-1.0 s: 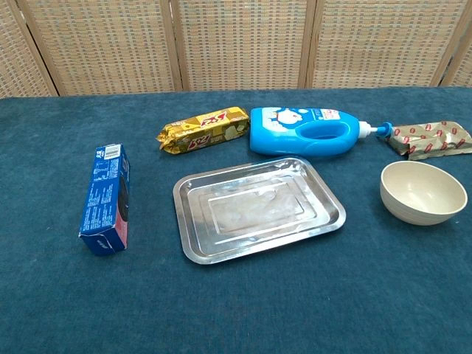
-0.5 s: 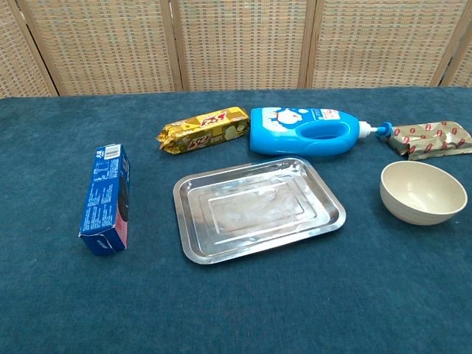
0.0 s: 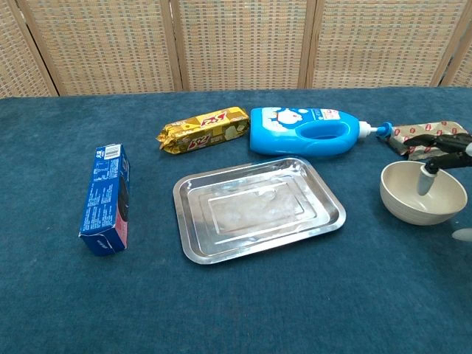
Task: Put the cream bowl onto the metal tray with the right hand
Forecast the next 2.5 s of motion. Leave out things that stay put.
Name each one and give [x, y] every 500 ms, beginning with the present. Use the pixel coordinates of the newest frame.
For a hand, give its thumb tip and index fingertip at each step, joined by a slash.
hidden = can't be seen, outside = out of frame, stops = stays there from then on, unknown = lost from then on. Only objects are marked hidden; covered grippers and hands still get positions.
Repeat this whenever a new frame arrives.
cream bowl: [423, 192] [417, 190] [339, 142] [264, 166] [255, 184] [259, 189]
five-fingered robot hand: [454, 235]/[422, 193] [434, 217]/[431, 207] [364, 168]/[361, 158] [296, 181]/[292, 175] [311, 182]/[265, 139] outside

